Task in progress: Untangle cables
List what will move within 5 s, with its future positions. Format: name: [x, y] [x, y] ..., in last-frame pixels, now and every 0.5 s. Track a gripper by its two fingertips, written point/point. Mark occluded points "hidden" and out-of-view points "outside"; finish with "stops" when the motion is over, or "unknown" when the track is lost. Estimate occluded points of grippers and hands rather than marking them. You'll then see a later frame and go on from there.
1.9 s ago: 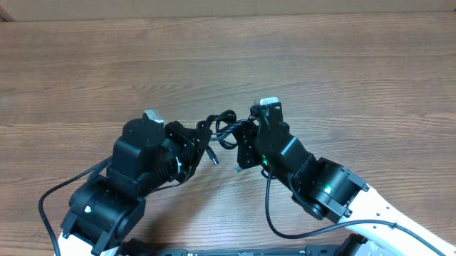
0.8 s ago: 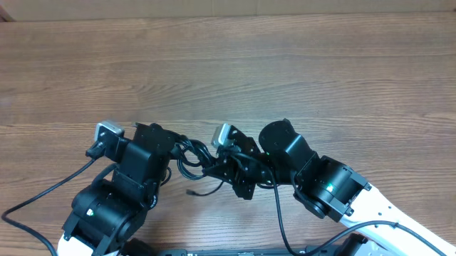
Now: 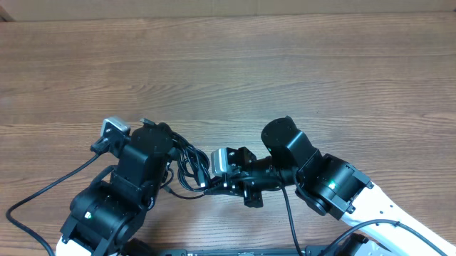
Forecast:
tangled black cable bundle: [190, 165] [200, 154] [191, 154] [179, 160] [192, 164] [201, 156] [203, 136] [219, 133] [229, 137] [234, 137] [183, 138]
robot's left gripper: [163, 126]/[163, 126] [192, 110]/[192, 109] [180, 108]/[180, 108] [159, 133]/[160, 132] [183, 128]/[183, 128] [196, 127]/[196, 127] [189, 132]/[189, 132] [225, 154]/[225, 154] [233, 163]/[233, 163] [208, 153]/[208, 153] [178, 137]/[178, 137]
robot's right gripper: [207, 191]/[207, 191] [210, 195]/[210, 195] [224, 184]/[230, 169] [208, 167]/[234, 139] [206, 170]/[233, 147] [207, 161]/[238, 145] [229, 140]/[263, 135] [246, 122]/[279, 122] [266, 119]/[300, 121] [282, 131]/[318, 134] [263, 144]/[294, 135]

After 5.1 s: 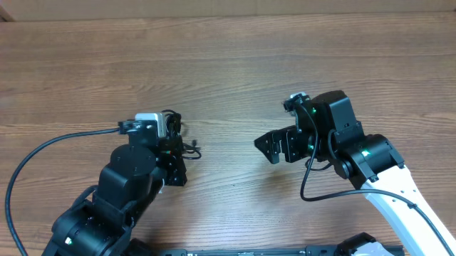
tangled black cable bundle: [176, 139] [222, 150] [249, 165] [246, 167] [242, 124] [242, 95] [232, 94] [231, 92] [240, 94] [251, 93] [262, 87]
robot's left gripper: [179, 138]/[179, 138] [225, 169]/[225, 169] [244, 168]/[244, 168] [222, 138]/[239, 154] [222, 146]/[237, 157] [208, 154]/[222, 156] [191, 141]/[211, 148] [214, 131]/[216, 132] [217, 151]/[217, 151] [208, 167]/[208, 167] [203, 183]/[203, 183]
robot's right gripper: [257, 143]/[287, 133] [242, 161]/[255, 134] [245, 169]/[246, 152] [250, 155]/[250, 155] [252, 117]/[252, 117] [258, 92]/[258, 92] [249, 84]/[249, 84] [245, 88]/[245, 88] [260, 81]/[260, 82] [275, 72]/[275, 72] [279, 72]/[279, 72]

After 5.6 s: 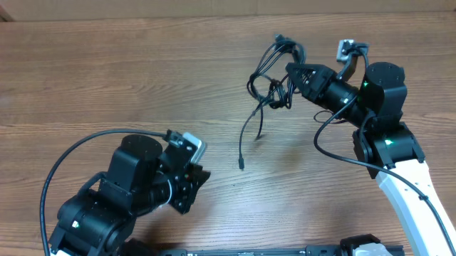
tangled black cable bundle: [275, 80] [263, 106] [253, 127] [253, 130] [250, 128] [247, 127] [243, 125] [233, 122] [222, 119] [228, 115] [242, 116]
robot's left gripper: [203, 169]/[209, 174] [208, 139]/[216, 144] [234, 143]/[242, 154] [240, 146]/[240, 146] [228, 139]/[228, 140] [221, 140]/[221, 140] [235, 141]/[235, 141] [233, 138]/[233, 138] [218, 131]/[218, 131] [219, 118]/[219, 118] [229, 116]/[248, 135]
robot's right gripper: [288, 69]/[288, 69] [266, 102]/[266, 102] [259, 114]/[259, 113] [259, 121]/[259, 112] [257, 115]/[269, 116] [260, 109]/[277, 112] [270, 126]/[296, 130] [286, 136]/[318, 142] [288, 135]/[319, 146] [256, 140]/[268, 128] [249, 136]/[249, 136]

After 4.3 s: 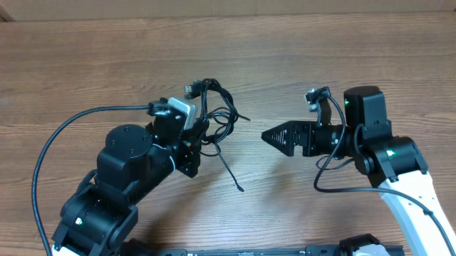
tangled black cable bundle: [216, 117] [245, 114] [236, 119] [236, 121] [233, 119] [229, 121] [228, 127] [226, 121] [227, 113] [227, 108] [227, 103]
robot's left gripper: [206, 122]/[207, 122] [236, 125]/[236, 125] [219, 108]/[250, 134] [205, 103]/[224, 109] [222, 107]/[222, 108] [221, 108]/[221, 108] [220, 104]/[229, 108] [210, 99]/[210, 99] [226, 97]/[226, 97] [241, 91]/[241, 91] [228, 79]/[228, 79]
robot's right gripper: [264, 137]/[284, 133] [247, 142]/[252, 132] [250, 139]/[250, 138] [249, 142]/[249, 142] [247, 150]/[255, 134] [245, 141]/[251, 121] [248, 145]/[248, 145] [248, 152]/[261, 143] [232, 131]/[238, 137] [234, 107]/[236, 124] [228, 131]/[228, 131]

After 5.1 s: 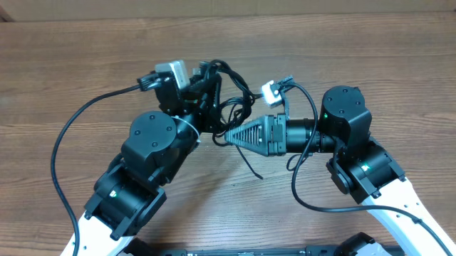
tangled black cable bundle: [227, 102] [192, 97] [156, 91] [157, 100] [189, 112] [209, 108] [210, 114] [204, 129] [206, 141] [210, 144] [215, 147]
robot's left gripper: [217, 76]/[218, 76] [169, 77]/[170, 77] [129, 66]/[129, 66] [137, 76]/[137, 76] [158, 81]/[158, 81] [209, 96]/[209, 96] [198, 86]/[198, 86] [197, 97]/[197, 97] [182, 116]/[182, 116] [198, 121]/[198, 121] [207, 126]/[207, 125]
robot's right gripper: [227, 139]/[227, 139] [228, 157]/[228, 157] [239, 183]/[239, 183] [216, 146]/[220, 145] [225, 122]/[246, 128] [252, 134]/[279, 126] [243, 153]/[260, 137] [210, 177]/[222, 154] [204, 185]/[218, 158] [196, 182]/[215, 156] [198, 167]/[220, 146]

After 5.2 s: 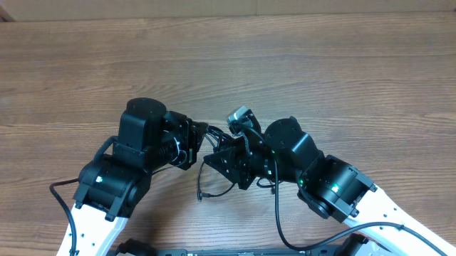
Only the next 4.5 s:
tangled black cable bundle: [217, 148] [216, 145] [215, 143] [214, 139] [208, 144] [212, 169] [223, 165] [234, 160] [237, 144] [234, 138]
robot's left gripper: [206, 125]/[206, 125] [200, 122]/[200, 122] [201, 122]/[201, 122] [209, 126]/[209, 126] [211, 128]/[211, 128] [194, 123]/[194, 123] [181, 129]/[181, 128] [178, 121]/[186, 110] [194, 120]/[207, 114] [214, 130]/[226, 141]
robot's right gripper: [208, 159]/[214, 153] [203, 157]/[209, 149] [214, 162]/[221, 156] [214, 155]/[223, 148] [216, 146]/[216, 146] [192, 191]/[192, 191] [193, 203]/[193, 203] [217, 155]/[217, 155] [218, 120]/[218, 120] [223, 114]/[223, 113]

